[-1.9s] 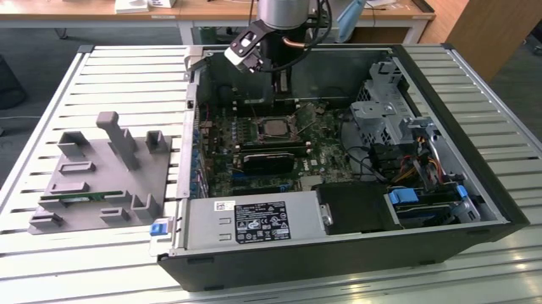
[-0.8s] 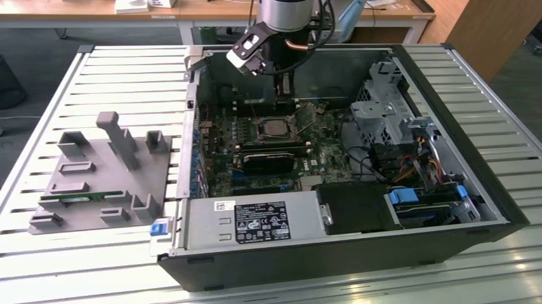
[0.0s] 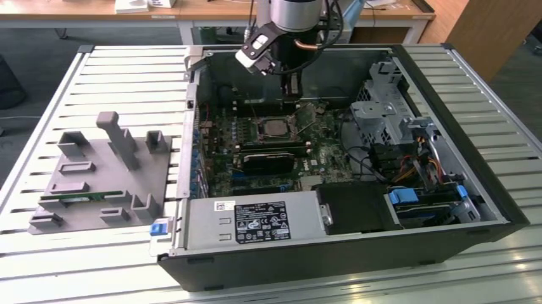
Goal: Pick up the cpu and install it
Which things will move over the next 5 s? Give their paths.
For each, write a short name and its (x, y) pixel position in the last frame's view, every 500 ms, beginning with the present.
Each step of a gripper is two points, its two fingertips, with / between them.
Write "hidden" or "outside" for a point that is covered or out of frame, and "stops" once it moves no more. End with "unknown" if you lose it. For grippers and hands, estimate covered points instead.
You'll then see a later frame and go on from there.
gripper: (286, 113)/(286, 113) (292, 113)/(292, 113) (294, 111)/(294, 111) (296, 111)/(296, 110) (299, 110)/(299, 110) (301, 110)/(301, 110) (302, 111)/(302, 110) (305, 111)/(305, 110) (307, 111)/(307, 110) stops

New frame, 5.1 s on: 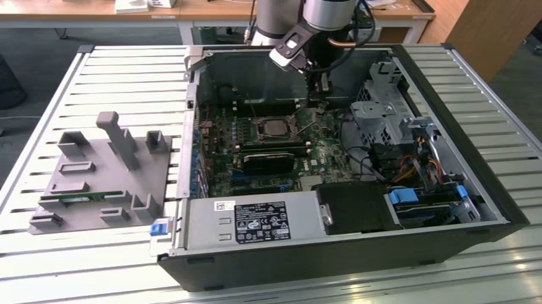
gripper: (311, 110)/(311, 110) (313, 110)/(313, 110) (315, 110)/(315, 109) (318, 110)/(318, 110) (320, 110)/(320, 110) (323, 110)/(323, 110) (323, 112)/(323, 111) (323, 114)/(323, 114) stops

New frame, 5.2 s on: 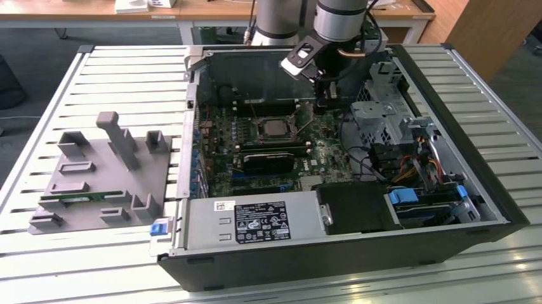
metal CPU socket lever: (305, 127) (304, 126) (303, 125) (301, 124) (299, 124) (296, 123) (295, 123) (293, 124) stops
gripper: (319, 116)/(319, 116) (316, 116)/(316, 116) (313, 116)/(313, 116) (310, 116)/(310, 116) (307, 116)/(307, 116) (303, 116)/(303, 116) (299, 117)/(299, 116) (296, 117)/(296, 117) (292, 117)/(292, 117) stops

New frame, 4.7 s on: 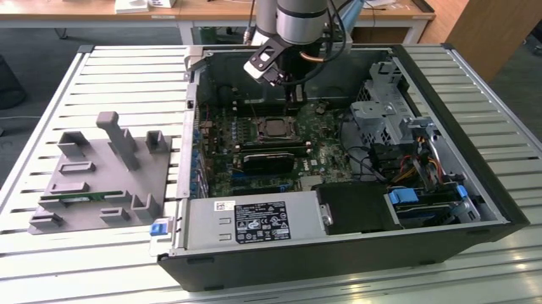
gripper: (290, 119)/(290, 118) (289, 120)/(289, 120) (289, 120)/(289, 120) (289, 120)/(289, 120) (288, 120)/(288, 120) (286, 121)/(286, 121) (283, 123)/(283, 122) (282, 123)/(282, 123) (281, 124)/(281, 124) (279, 125)/(279, 125) (277, 126)/(277, 126)

